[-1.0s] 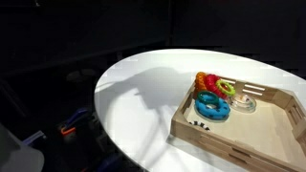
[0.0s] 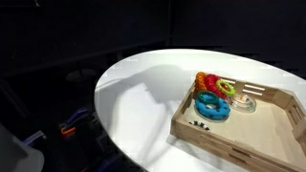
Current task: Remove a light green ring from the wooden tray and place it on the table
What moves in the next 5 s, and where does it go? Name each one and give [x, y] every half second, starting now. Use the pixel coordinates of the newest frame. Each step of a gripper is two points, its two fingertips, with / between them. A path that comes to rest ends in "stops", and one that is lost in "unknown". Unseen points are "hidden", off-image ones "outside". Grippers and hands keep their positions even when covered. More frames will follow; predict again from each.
gripper: outside outside outside [175, 0]/outside [178, 1]/outside [183, 8]/[175, 2] [210, 35]/[202, 25] [221, 58]/[214, 46] [235, 70]/[228, 58] [240, 82]/[233, 69] [240, 82]/[233, 69]

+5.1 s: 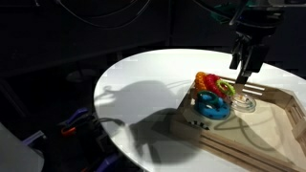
light green ring: [225, 87] [225, 87] [225, 87] [227, 90] [229, 89] [228, 81] [220, 74] [207, 67] [193, 64] [183, 69] [181, 75]
gripper: [239, 83]/[233, 70] [236, 97]/[230, 83] [234, 102]/[229, 89] [231, 104]/[228, 94] [231, 100]/[230, 97] [232, 91]/[231, 88] [221, 81]/[220, 78] [208, 73]/[207, 70] [193, 71]/[193, 69] [183, 76]/[183, 73] [181, 83]/[181, 81]

